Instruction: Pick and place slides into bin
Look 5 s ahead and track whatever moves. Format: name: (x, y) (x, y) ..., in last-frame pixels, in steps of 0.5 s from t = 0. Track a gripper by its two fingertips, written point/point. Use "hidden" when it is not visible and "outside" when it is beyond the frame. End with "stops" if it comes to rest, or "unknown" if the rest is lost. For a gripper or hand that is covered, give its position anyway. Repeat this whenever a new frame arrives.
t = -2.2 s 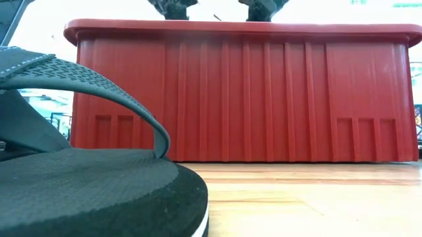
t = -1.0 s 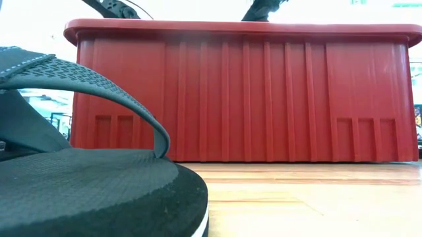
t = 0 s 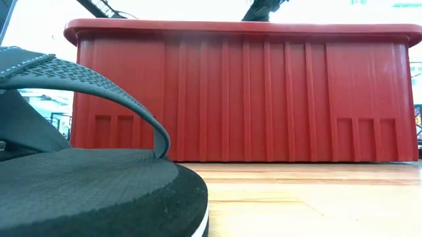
robot's left gripper: (172, 97)/(172, 97) (177, 104)/(177, 104) (175, 113)/(175, 111) (173, 119)/(172, 113) (175, 95)/(173, 88) (174, 89)/(174, 89) (170, 93)/(170, 93) (169, 59)/(169, 59) outside outside outside
robot's right gripper: (241, 16)/(241, 16) (241, 17)/(241, 17) (241, 17)/(241, 17) (241, 17)/(241, 17) (240, 18)/(240, 18) (237, 25)/(237, 25) (237, 33)/(237, 33) (237, 30)/(237, 30) (243, 14)/(243, 14) outside outside

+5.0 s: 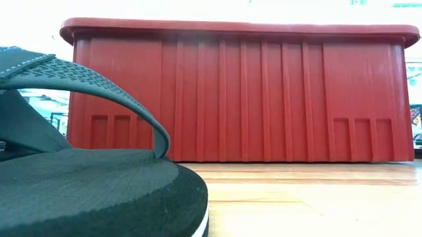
black flip-flop with white stripe: (82, 165) (82, 165) (83, 165) (85, 165) (87, 166) (99, 106) (129, 28) (117, 13) (124, 7) (137, 5) (153, 7)
robot's left gripper: outside outside outside (19, 52)/outside (14, 126)/outside (31, 73)/(28, 72) outside outside outside outside outside

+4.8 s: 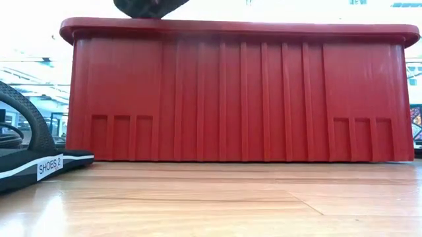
black flip-flop with white stripe: (149, 7) (158, 8) (176, 8) (201, 9) (226, 10) (258, 14) (281, 16) hidden hidden hidden hidden
red plastic bin: (239, 91) (239, 91) (239, 91) (239, 91) (239, 91) (239, 91) (239, 91) (239, 91) (240, 91) (245, 90) (256, 90)
robot's right gripper: outside outside outside outside outside (241, 4)/(241, 4) (265, 47)/(265, 47) (279, 79)/(279, 79) (297, 103)/(297, 103) (309, 109)/(309, 109) (325, 111)/(320, 110)

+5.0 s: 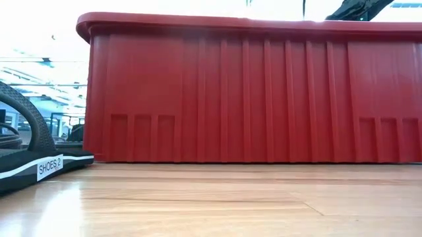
robot's right gripper: (325, 110)/(319, 109) (334, 107)/(321, 105) (330, 92)/(318, 93) (323, 78)/(313, 82) (321, 72)/(312, 76) (266, 14)/(266, 15) (260, 60)/(260, 60) (289, 92)/(289, 92) (322, 116)/(322, 116) (295, 88)/(293, 91) (275, 39)/(273, 43)

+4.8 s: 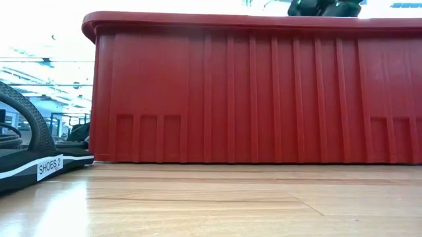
black flip-flop labelled SHOES 2: (33, 153) (33, 153) (33, 153) (33, 153) (33, 153) (33, 153) (31, 149) (29, 98) (28, 24) hidden (175, 5)
robot's right gripper: (292, 74)/(289, 77) outside outside outside outside outside outside outside outside outside outside/(250, 6)

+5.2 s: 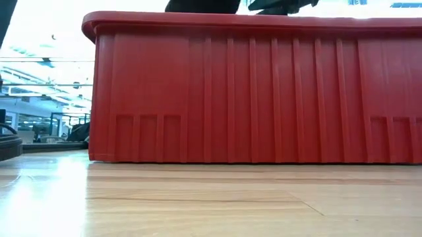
robot's left gripper: outside (193, 22)/(193, 22) (195, 28)/(195, 28) (193, 23)/(193, 23) (197, 18)/(197, 18) (205, 27)/(205, 27) (207, 27)/(207, 27) (207, 26)/(205, 26) (186, 5)/(183, 4) outside outside
robot's right gripper: (246, 4)/(248, 13) outside/(235, 5) (219, 13)/(218, 29) (222, 20)/(221, 35) (222, 19)/(222, 34) (222, 13)/(221, 28) (219, 13)/(219, 23) (218, 21)/(218, 21) (226, 44)/(226, 44) (253, 45)/(253, 45) (262, 77)/(262, 77)

